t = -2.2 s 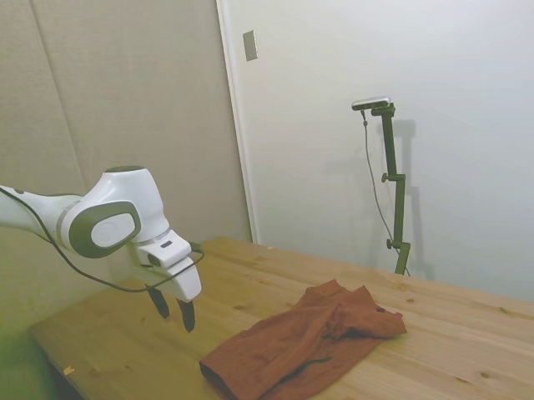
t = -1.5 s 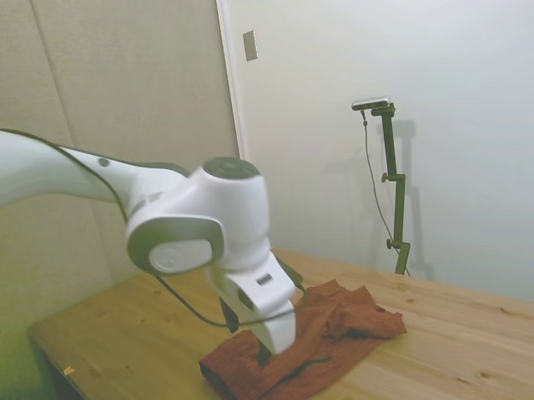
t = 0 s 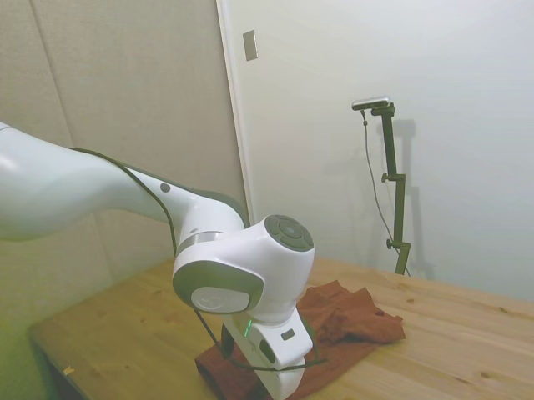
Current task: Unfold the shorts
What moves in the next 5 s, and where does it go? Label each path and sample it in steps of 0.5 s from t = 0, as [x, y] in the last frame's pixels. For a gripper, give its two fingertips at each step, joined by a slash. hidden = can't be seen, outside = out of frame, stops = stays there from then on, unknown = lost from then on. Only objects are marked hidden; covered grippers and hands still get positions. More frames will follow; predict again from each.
rust-brown shorts: [297, 342] [297, 342] [297, 342] [297, 342] [296, 341] [294, 341] [292, 340] [289, 339] [287, 337] stops
gripper: [252, 397]/[230, 359] outside/[226, 363] [245, 394]/[230, 371] [241, 387]/[235, 378] [238, 381]/[238, 381] [237, 337]/[237, 337] [233, 315]/[233, 315] [221, 300]/[221, 300] [198, 304]/[198, 304] [200, 292]/[200, 292] [208, 286]/[207, 285]

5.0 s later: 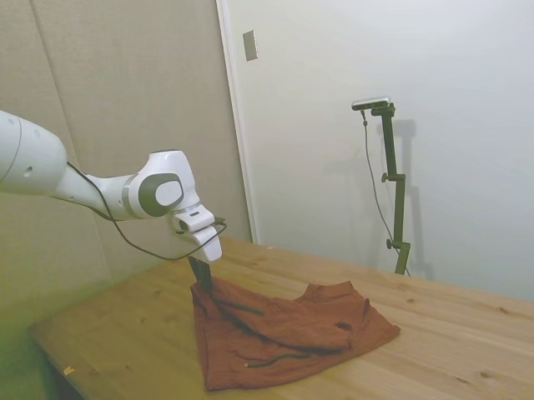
gripper: [208, 286]/[207, 285] [212, 276]/[203, 271] [244, 274]/[235, 262] [319, 332]/[311, 304] [334, 349]/[325, 318] [342, 361]/[332, 327] [338, 358]/[328, 325] [335, 354]/[329, 335] [333, 345]/[332, 343] [332, 330]/[332, 330] [316, 280]/[316, 280]

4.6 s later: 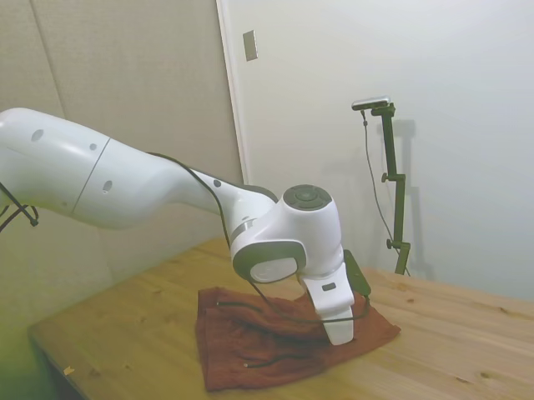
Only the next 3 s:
rust-brown shorts: [286, 334] [289, 330] [289, 327] [289, 324] stops
gripper: [331, 327]/[331, 327] [308, 272]/[308, 272] [303, 255]/[303, 255] [294, 245]/[294, 245] [284, 240]/[284, 240] [283, 239]/[283, 239] [284, 235]/[280, 229]

